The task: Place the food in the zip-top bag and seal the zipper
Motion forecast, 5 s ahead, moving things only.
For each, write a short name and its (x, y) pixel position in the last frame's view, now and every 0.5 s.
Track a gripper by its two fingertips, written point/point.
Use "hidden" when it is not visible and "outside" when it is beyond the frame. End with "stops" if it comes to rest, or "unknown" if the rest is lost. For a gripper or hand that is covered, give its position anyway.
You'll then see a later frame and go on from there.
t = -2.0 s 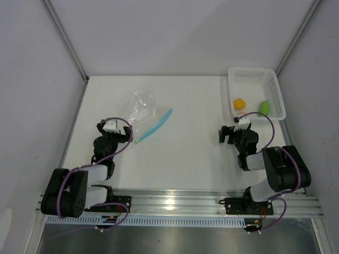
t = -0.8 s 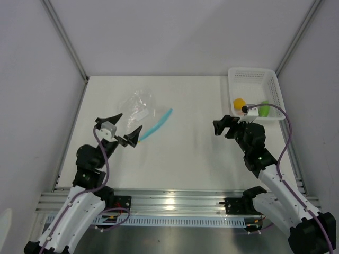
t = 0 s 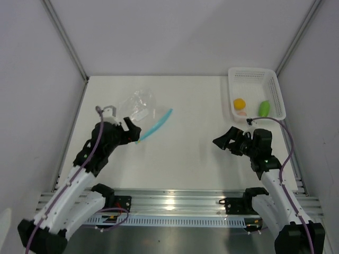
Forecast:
clear zip-top bag with blue zipper: (144, 115) (144, 115) (144, 115) (145, 116) (152, 121) (168, 129) (176, 135) (176, 136) (178, 141) (180, 144) (179, 142)
robot's left gripper: (124, 131)/(140, 129) (141, 120)/(156, 124) (149, 117)/(161, 123) (153, 121)/(155, 121) (161, 122)/(161, 122) (177, 127)/(177, 127) (182, 133)/(182, 133) (185, 133)/(185, 133) (186, 135)/(186, 135) (177, 143)/(182, 143) (177, 145)/(185, 146)
robot's right gripper: (214, 141)/(225, 145) (213, 143)/(225, 146) (213, 146)/(225, 149) (213, 147)/(225, 149) (212, 144)/(225, 148) (204, 143)/(217, 146) (192, 136)/(204, 138) (189, 131)/(200, 134) (194, 141)/(194, 141) (191, 141)/(191, 141) (189, 140)/(189, 140)

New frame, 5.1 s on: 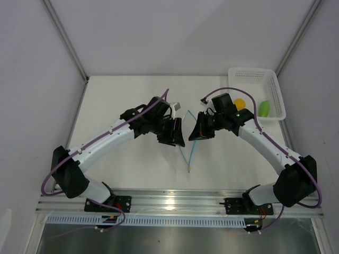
clear zip-top bag with blue zipper: (179, 141) (178, 142) (179, 142) (177, 143) (174, 141) (170, 141) (169, 140) (172, 139) stops
robot's left gripper: (176, 145)/(184, 145) (179, 147)/(179, 147) (174, 147)/(174, 147) (171, 144)/(171, 144) (170, 143)/(170, 143) (166, 143)/(166, 143) (169, 141)/(169, 141) (171, 142)/(171, 142) stops
robot's right gripper: (189, 139)/(189, 139) (189, 140)/(189, 140) (199, 134)/(199, 134) (195, 133)/(200, 133) (183, 117)/(201, 116) (208, 103)/(227, 107) (237, 93)/(253, 100) (242, 102)/(253, 107) (239, 108)/(249, 113) (237, 111)/(247, 115) (236, 114)/(246, 119)

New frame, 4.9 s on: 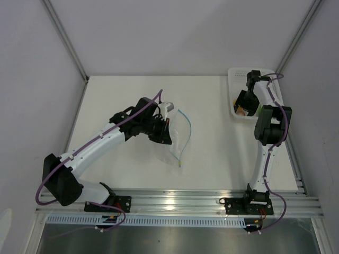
clear zip-top bag with blue zipper: (172, 139) (172, 140) (173, 143) (173, 144) (172, 146) (172, 147) (172, 148) (173, 146) (172, 147) (171, 148) (164, 151)
pinkish egg: (242, 113) (241, 113) (242, 113) (238, 107) (234, 101) (208, 115) (184, 129) (180, 143) (173, 150) (170, 152) (162, 155)
robot's left gripper: (171, 143)/(171, 143) (171, 143)/(171, 143) (171, 145)/(171, 145) (171, 146)/(171, 146) (173, 147)/(173, 147) (175, 148)/(175, 148) (176, 147)/(176, 147) (176, 146)/(176, 146) (176, 145)/(176, 145) (173, 147)/(173, 147) (168, 150)/(168, 150)
robot's right gripper: (236, 113)/(246, 118) (237, 115)/(244, 119) (237, 115)/(244, 118) (242, 107)/(250, 111) (233, 98)/(242, 101) (195, 118)/(203, 116) (180, 129)/(187, 126) (176, 131)/(187, 126) (177, 127)/(191, 122) (204, 104)/(219, 109) (228, 88)/(241, 98)

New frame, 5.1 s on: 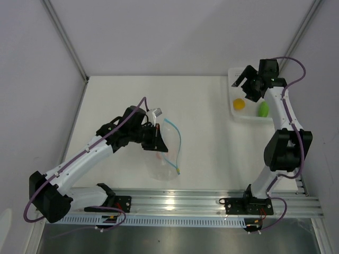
clear zip-top bag with blue zipper: (163, 151) (165, 151) (168, 148) (168, 148) (168, 148) (169, 147) (169, 145) (168, 145) (168, 147) (167, 149) (165, 150)
pinkish egg: (161, 155) (162, 154) (165, 151) (166, 151) (166, 152) (167, 151) (169, 149) (169, 149) (169, 151) (167, 153) (166, 153)
orange fruit: (239, 104) (239, 104) (239, 104) (239, 104) (239, 104) (239, 103) (242, 98) (232, 100) (208, 107) (180, 124) (168, 133)
robot's left gripper: (168, 150)/(168, 150) (170, 149)/(170, 149) (172, 146)/(172, 146) (172, 147)/(172, 147) (172, 148)/(172, 148) (172, 147)/(172, 147) (171, 145)/(171, 145) (171, 143)/(171, 143) (171, 146)/(171, 146) (169, 148)/(169, 148) (168, 148)/(168, 148)
robot's right gripper: (234, 86)/(246, 96) (240, 85)/(249, 97) (239, 95)/(248, 106) (237, 98)/(246, 109) (236, 101)/(242, 109) (236, 99)/(243, 107) (239, 95)/(246, 103) (236, 88)/(243, 96) (200, 99)/(209, 102) (170, 128)/(178, 124) (161, 135)/(169, 128)

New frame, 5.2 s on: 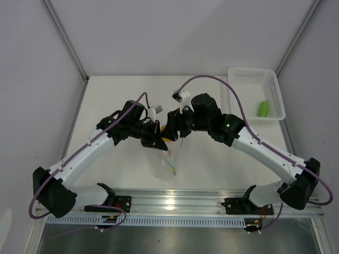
clear zip-top bag with blue zipper: (165, 150) (165, 149) (164, 149) (165, 149) (166, 150) (167, 151) (165, 151) (161, 151) (157, 150) stops
pinkish egg: (166, 153) (166, 152) (164, 152) (162, 153) (163, 153) (162, 155) (158, 155) (153, 154) stops
orange fruit: (167, 133) (169, 135) (170, 139) (172, 145) (172, 149) (172, 149) (169, 150) (164, 151) stops
robot's left gripper: (167, 149)/(167, 149) (165, 149)/(165, 149) (165, 147)/(165, 147) (167, 146)/(167, 146) (169, 145)/(169, 145) (169, 144)/(169, 144) (168, 145)/(168, 145) (168, 147)/(168, 147) (169, 142)/(169, 142) (171, 143)/(171, 143) (172, 143)/(172, 143)
robot's right gripper: (161, 135)/(170, 129) (163, 136)/(172, 131) (163, 137)/(173, 132) (164, 138)/(178, 130) (166, 132)/(181, 125) (183, 104)/(201, 101) (207, 87)/(226, 85) (237, 80)/(255, 80) (240, 86)/(256, 87) (255, 94)/(270, 97) (256, 104)/(270, 106)

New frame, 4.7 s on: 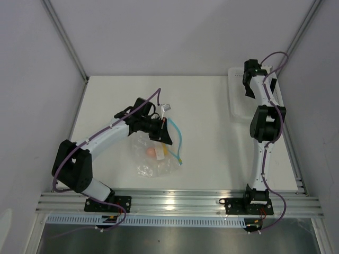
clear zip-top bag with blue zipper: (157, 149) (157, 149) (157, 149) (157, 149) (155, 150) (155, 150) (160, 148) (164, 143) (161, 146) (159, 151) (159, 152)
pinkish egg: (152, 152) (153, 152) (153, 152) (152, 152) (150, 153) (149, 153) (152, 151) (159, 147) (154, 149) (153, 153) (153, 156)
orange fruit: (162, 150) (163, 150) (163, 150) (162, 151) (160, 152) (159, 153) (165, 150) (169, 144) (166, 145) (166, 149) (165, 152)
green pepper: hidden hidden hidden (259, 109) (256, 108) (249, 99) (230, 91) (202, 110) (187, 135) (174, 144) (168, 148)
robot's left gripper: (172, 143)/(172, 143) (172, 143)/(172, 143) (172, 142)/(172, 142) (172, 143)/(172, 143) (170, 146)/(170, 146) (167, 147)/(167, 147) (167, 143)/(167, 143) (167, 140)/(167, 140) (164, 142)/(164, 142) (162, 147)/(162, 147) (160, 150)/(160, 150)
robot's right gripper: (257, 98)/(272, 100) (255, 106)/(269, 108) (255, 110)/(269, 112) (256, 110)/(264, 112) (254, 108)/(262, 110) (246, 96)/(253, 99) (224, 88)/(231, 91) (195, 108)/(202, 110) (181, 139)/(187, 140) (168, 145)/(174, 150) (162, 149)/(170, 153)

